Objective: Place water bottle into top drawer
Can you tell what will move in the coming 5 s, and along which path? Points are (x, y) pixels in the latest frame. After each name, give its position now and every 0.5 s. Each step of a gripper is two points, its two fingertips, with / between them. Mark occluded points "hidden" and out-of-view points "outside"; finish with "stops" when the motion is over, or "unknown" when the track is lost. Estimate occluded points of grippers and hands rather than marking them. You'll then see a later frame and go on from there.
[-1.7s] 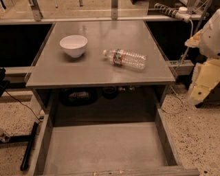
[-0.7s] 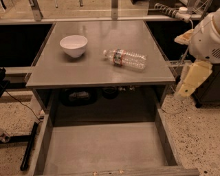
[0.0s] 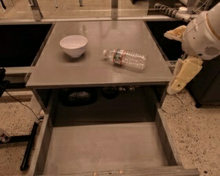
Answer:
robot gripper: (164, 35)/(170, 92) (159, 33)/(163, 85) (154, 37)/(155, 82) (148, 41)/(147, 79) (140, 38)/(139, 75) (136, 39)/(134, 73) (133, 45)/(131, 69) (130, 50)/(129, 65) (130, 50)/(128, 63) (130, 50)/(128, 62) (131, 49)/(130, 61)

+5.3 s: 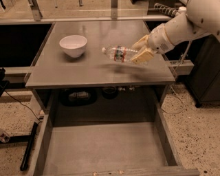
clear plastic water bottle: (126, 55) (134, 57) (145, 64) (153, 87) (149, 94) (134, 112) (124, 124) (118, 125) (114, 125) (111, 126) (108, 126)
robot gripper: (132, 47)/(131, 61) (139, 49)/(139, 63) (150, 55)/(150, 71) (158, 78)/(158, 95) (153, 86)/(154, 102) (140, 104)/(140, 121) (129, 117)/(130, 133) (123, 118)/(123, 134) (119, 118)/(119, 134) (116, 119)/(115, 134) (114, 120)/(112, 134)

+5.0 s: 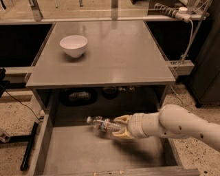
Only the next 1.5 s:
robot gripper: (114, 120)/(112, 134) (114, 120)/(112, 134) (114, 120)/(112, 134) (119, 110)/(115, 147)

